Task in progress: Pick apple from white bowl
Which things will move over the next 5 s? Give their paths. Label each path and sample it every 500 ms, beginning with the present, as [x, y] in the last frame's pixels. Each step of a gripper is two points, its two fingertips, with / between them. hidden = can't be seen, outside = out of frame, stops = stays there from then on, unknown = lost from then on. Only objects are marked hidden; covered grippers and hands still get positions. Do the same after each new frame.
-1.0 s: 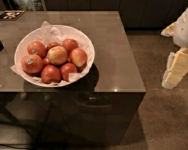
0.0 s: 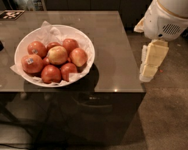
robot gripper: [145, 79]/[136, 30] [136, 79]/[126, 30] [127, 78]/[117, 30] [109, 72]/[100, 29] [101, 69]/[91, 27] [92, 66]/[82, 25] [82, 64]/[73, 24] [74, 63]/[66, 25] [70, 65]/[63, 30] [65, 68]/[59, 34] [64, 69]/[58, 37]

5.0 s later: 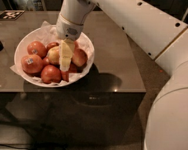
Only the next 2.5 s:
yellow-red apple: [58, 55] [58, 55] [57, 56] [56, 56] [56, 56] [58, 46]
robot gripper: [64, 69]/[58, 37] [61, 71]/[57, 43] [60, 68]/[57, 46] [59, 67]/[58, 48] [59, 67]/[58, 48] [61, 58]/[59, 39]

